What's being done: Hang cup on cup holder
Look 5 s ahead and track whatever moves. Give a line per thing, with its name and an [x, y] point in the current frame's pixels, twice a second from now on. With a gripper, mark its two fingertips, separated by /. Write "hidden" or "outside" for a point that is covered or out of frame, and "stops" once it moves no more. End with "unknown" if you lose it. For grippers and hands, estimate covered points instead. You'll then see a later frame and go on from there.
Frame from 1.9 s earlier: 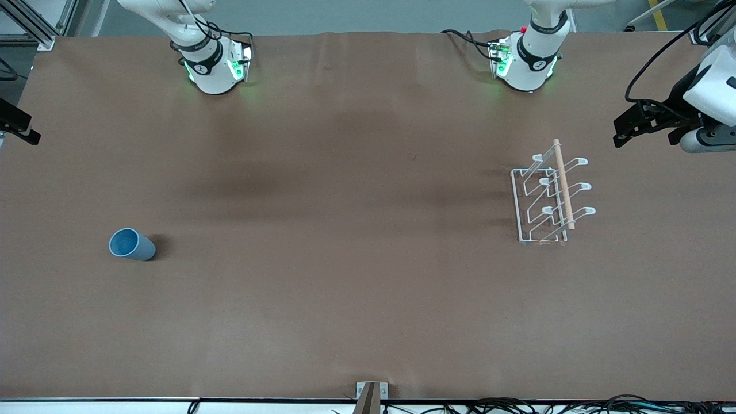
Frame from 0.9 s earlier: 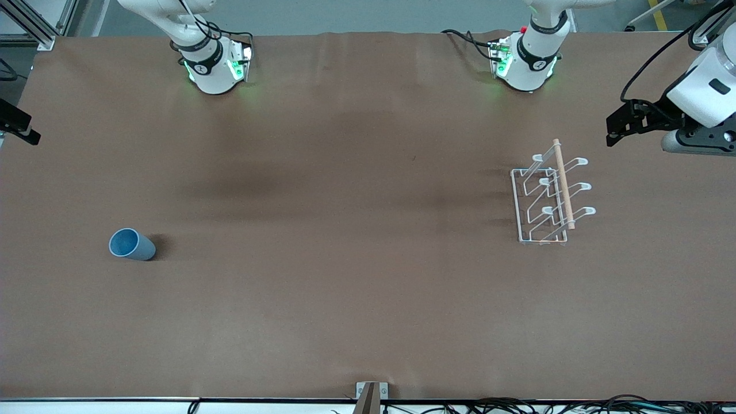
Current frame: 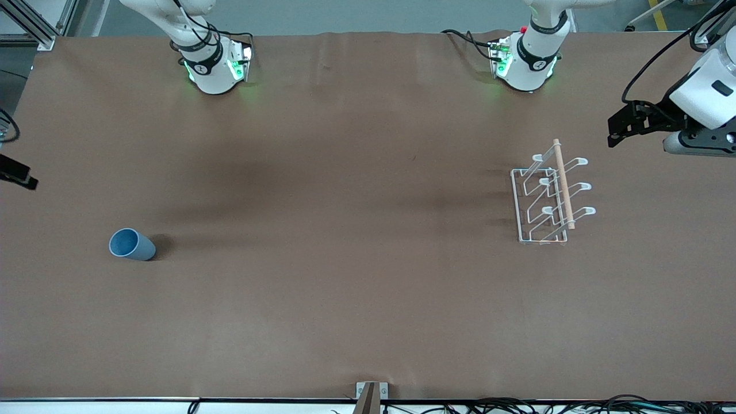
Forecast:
blue cup: [132, 244] [132, 244] [132, 244] [136, 242] [159, 234] [210, 218] [276, 200] [341, 182] [394, 169] [407, 164] [409, 162]
robot's left gripper: [611, 144]/[662, 147] [608, 143]/[659, 147] [607, 143]/[658, 147] [604, 143]/[655, 147] [601, 142]/[650, 147] [589, 141]/[637, 148] [575, 143]/[622, 151] [565, 139]/[612, 150] [491, 106]/[538, 128] [427, 100]/[463, 134] [411, 119]/[433, 159]
robot's right gripper: outside/[34, 186] [51, 233]/[88, 235] [77, 244]/[109, 247] [110, 239]/[126, 240] [138, 234]/[140, 234] [200, 218]/[201, 218] [278, 202]/[278, 202] [349, 182]/[350, 181] [383, 173]/[384, 173] [397, 168]/[397, 167] [397, 167]/[398, 167]

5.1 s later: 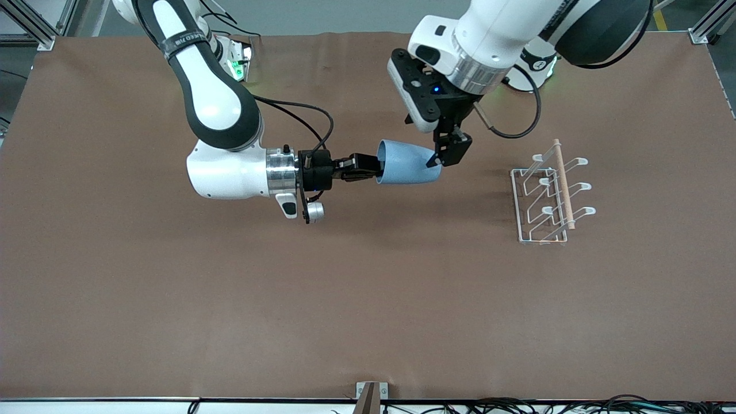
blue cup: [409, 162] [409, 166] [408, 170] [422, 173] [455, 181] [525, 178] [579, 181] [582, 188] [576, 195] [569, 202] [558, 208]
robot's left gripper: [409, 124]/[429, 164] [401, 141]/[414, 179] [401, 158]/[409, 196] [402, 164]/[408, 195] [447, 174]/[454, 204] [530, 169]/[540, 199] [584, 173]/[593, 202] [600, 179]/[606, 208] [589, 185]/[594, 214] [576, 191]/[579, 219] [570, 197]/[573, 223]
robot's right gripper: [398, 167]/[398, 166] [397, 169]/[397, 169] [397, 171]/[397, 170] [397, 172]/[398, 171] [368, 190]/[379, 183] [266, 220]/[284, 216] [157, 209]/[183, 206] [55, 195]/[91, 191] outside/[17, 158] outside/[18, 129] outside/[42, 122]

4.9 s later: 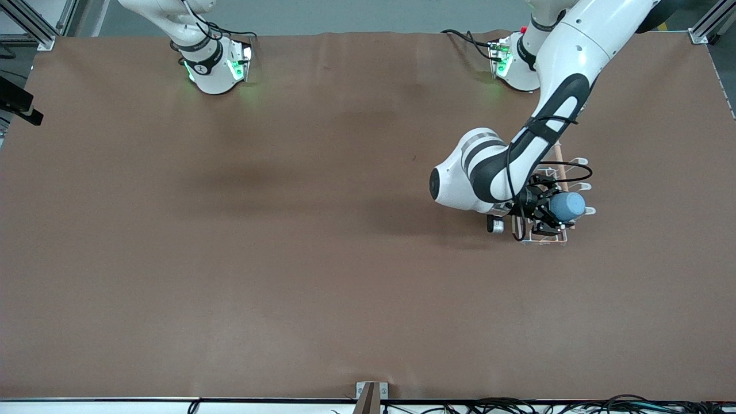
blue cup: [561, 207] [543, 215] [536, 219] stops
robot's left gripper: [570, 196]/[573, 223] [569, 197]/[573, 231] [565, 190]/[584, 220] [537, 176]/[579, 192] [554, 187]/[611, 198] [570, 158]/[629, 166] [596, 124]/[649, 128] [602, 119]/[651, 120] [604, 120]/[655, 121] [606, 133]/[657, 134] unknown

